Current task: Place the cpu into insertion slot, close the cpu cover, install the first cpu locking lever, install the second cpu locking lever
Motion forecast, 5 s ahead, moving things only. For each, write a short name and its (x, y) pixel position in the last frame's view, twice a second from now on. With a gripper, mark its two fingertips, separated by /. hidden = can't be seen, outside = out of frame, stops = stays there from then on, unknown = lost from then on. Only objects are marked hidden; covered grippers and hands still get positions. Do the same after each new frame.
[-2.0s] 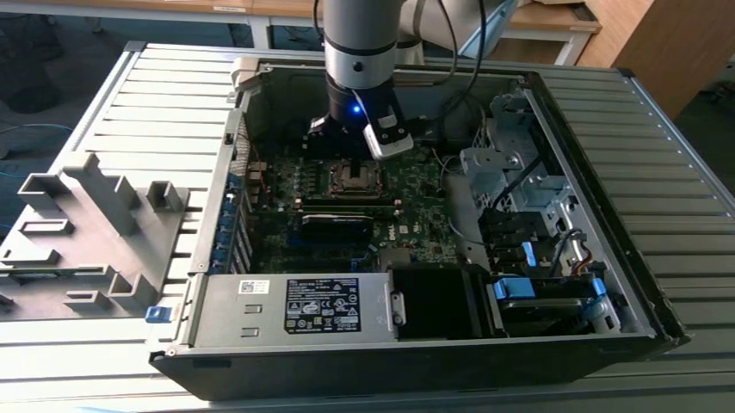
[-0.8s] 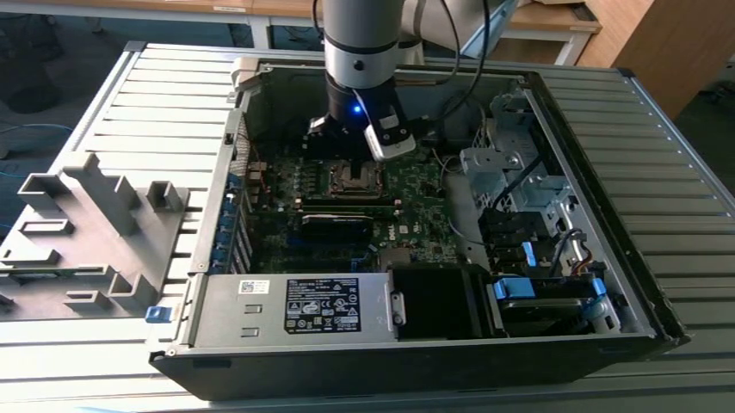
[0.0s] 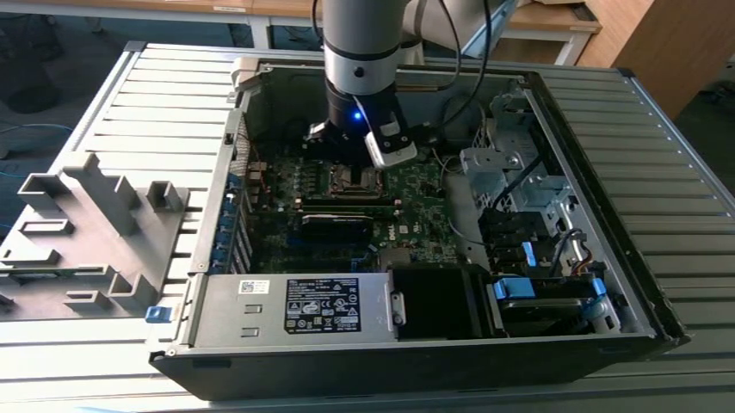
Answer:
gripper: (361, 183)/(360, 183) (354, 184)/(354, 184) (348, 185)/(348, 185) (345, 189)/(345, 189) (344, 192)/(343, 192) (343, 192)/(343, 192) (342, 194)/(342, 194) (342, 196)/(342, 196) (341, 191)/(341, 191) stops

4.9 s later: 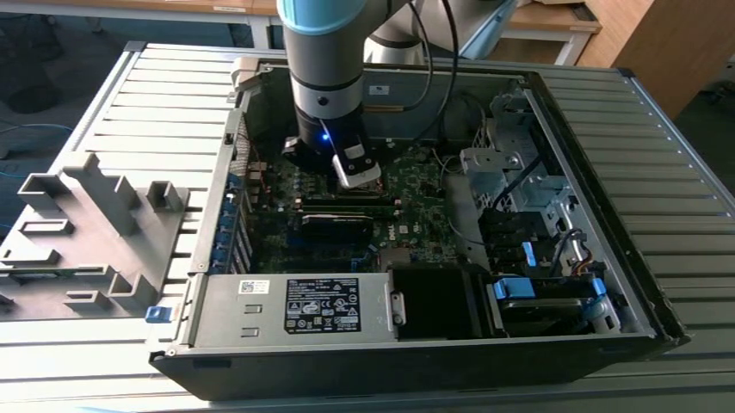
gripper: (339, 189)/(339, 189) (339, 182)/(338, 182) (339, 175)/(338, 175) (339, 171)/(338, 171) (341, 170)/(341, 170) (346, 170)/(346, 170) (350, 171)/(350, 171) (352, 174)/(351, 174) (351, 177)/(351, 177) (348, 181)/(347, 181) (339, 185)/(339, 185)

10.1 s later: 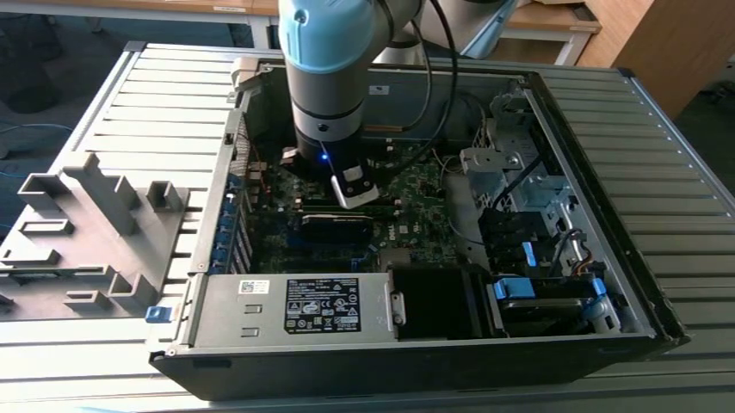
gripper: (336, 194)/(336, 194) (336, 194)/(335, 194) (335, 191)/(335, 191) (335, 185)/(335, 185) (335, 183)/(335, 183) (337, 185)/(337, 185) (349, 183)/(348, 183) (360, 182)/(360, 182) (360, 172)/(360, 172) stops

